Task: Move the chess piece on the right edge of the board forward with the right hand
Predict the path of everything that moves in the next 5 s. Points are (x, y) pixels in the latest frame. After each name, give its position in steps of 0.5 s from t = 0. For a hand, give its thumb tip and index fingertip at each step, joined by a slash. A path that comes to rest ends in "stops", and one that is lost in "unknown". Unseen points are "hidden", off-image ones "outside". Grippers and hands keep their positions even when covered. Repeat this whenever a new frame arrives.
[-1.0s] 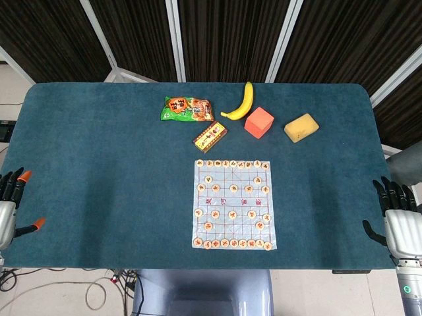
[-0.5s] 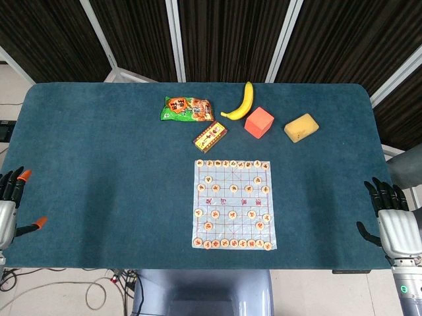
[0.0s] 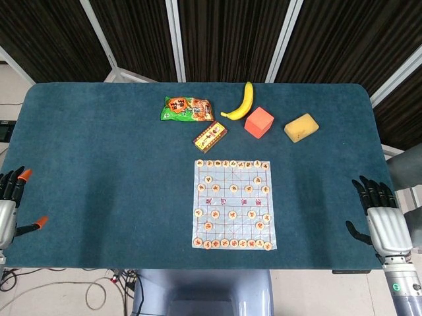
round wooden chess piece: (266, 217) (266, 217) (266, 217) (266, 217) (266, 217) (266, 217) (266, 217) (266, 217) (269, 213) (270, 209) (270, 207)
right robot hand: (347, 221)/(352, 180) (310, 211)/(308, 173) (286, 217)/(283, 193) (274, 221)/(271, 207) (273, 223)/(272, 210) (269, 223)/(268, 211) (268, 223)/(268, 212) (267, 223)/(268, 213) (269, 219)/(271, 209) (270, 214)/(272, 204) (270, 212)/(272, 202)

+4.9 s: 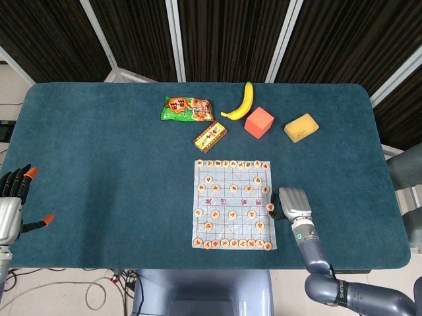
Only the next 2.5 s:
right robot hand: (270, 212)/(272, 202) (270, 212)/(272, 201) (271, 211)/(272, 200) (275, 210)/(274, 189) (296, 208)/(297, 175) (338, 219)/(344, 177)

